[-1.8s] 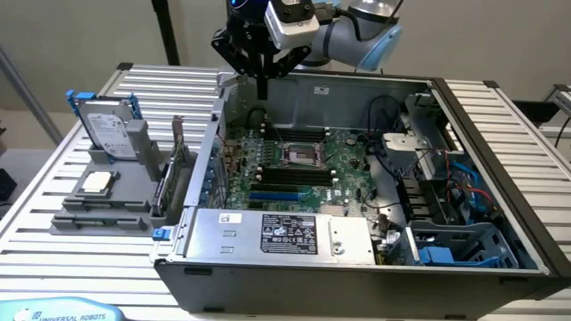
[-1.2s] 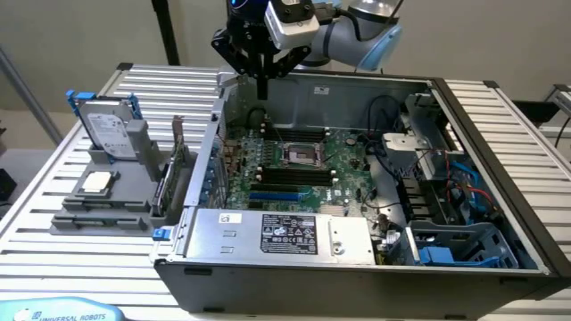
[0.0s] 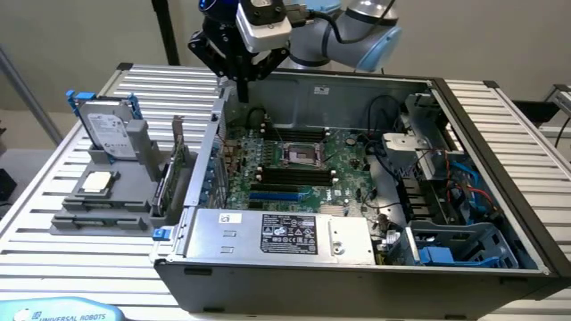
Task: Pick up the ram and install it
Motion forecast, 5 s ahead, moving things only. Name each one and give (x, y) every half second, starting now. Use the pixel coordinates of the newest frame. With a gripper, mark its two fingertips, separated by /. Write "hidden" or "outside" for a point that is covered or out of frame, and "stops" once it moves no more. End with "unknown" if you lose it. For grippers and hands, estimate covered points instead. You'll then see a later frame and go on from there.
gripper: (246, 99)/(245, 99) (231, 100)/(231, 100) (216, 102)/(216, 102) (200, 103)/(200, 103) (184, 105)/(183, 105) (167, 107)/(167, 107) (151, 109)/(151, 109) (134, 111)/(134, 111) (118, 113)/(117, 113) (101, 115)/(101, 115) (84, 117)/(84, 117)

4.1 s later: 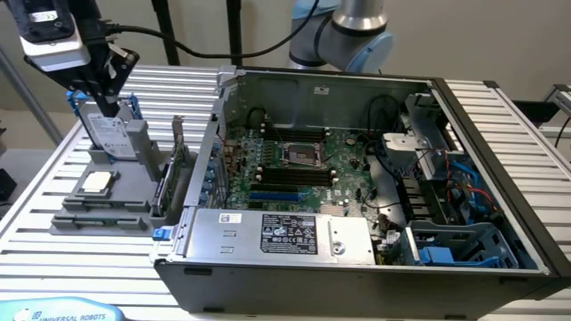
gripper: (114, 113)/(114, 113) (98, 115)/(97, 115) (81, 118)/(81, 117) (68, 120)/(68, 120) (61, 124)/(60, 123) (55, 131)/(54, 131) (52, 135)/(51, 135) stops

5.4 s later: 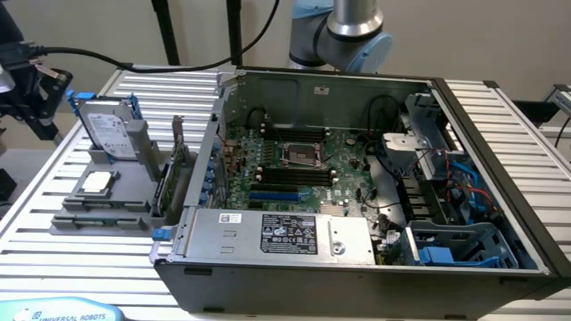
gripper: (51, 136)/(51, 136) (51, 136)/(50, 136) (50, 137)/(49, 137) (49, 138)/(48, 138) (47, 140)/(47, 140) (47, 142)/(47, 142) (48, 145)/(48, 145) (49, 147)/(48, 147) (49, 149)/(49, 149) stops

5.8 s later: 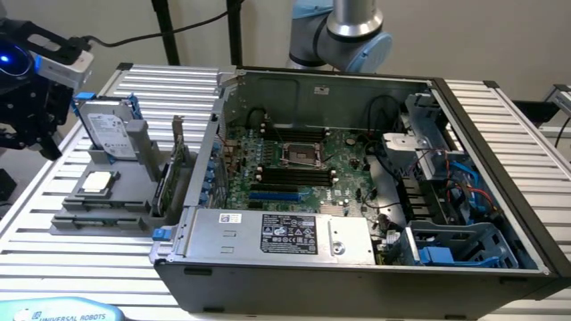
gripper: (53, 156)/(53, 156) (56, 158)/(55, 158) (58, 160)/(58, 160) (61, 162)/(61, 162) (65, 166)/(65, 166) (70, 170)/(69, 171) (73, 174)/(72, 175) (76, 178)/(76, 178) (79, 182)/(78, 183) (84, 181)/(78, 192) (86, 184)/(79, 198)

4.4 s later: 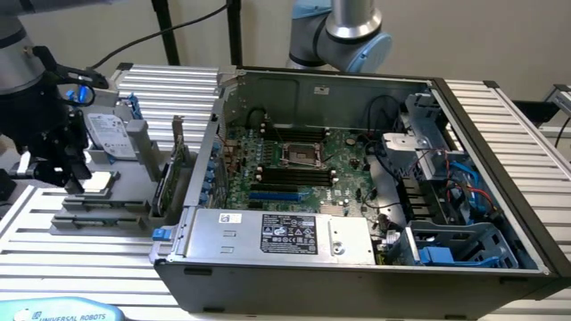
gripper: (83, 181)/(78, 191) (85, 183)/(79, 197) (87, 189)/(80, 202) (89, 194)/(83, 208) (92, 199)/(86, 212) (95, 203)/(88, 216) (97, 207)/(91, 220) (99, 210)/(93, 223) (101, 213)/(95, 226) stops

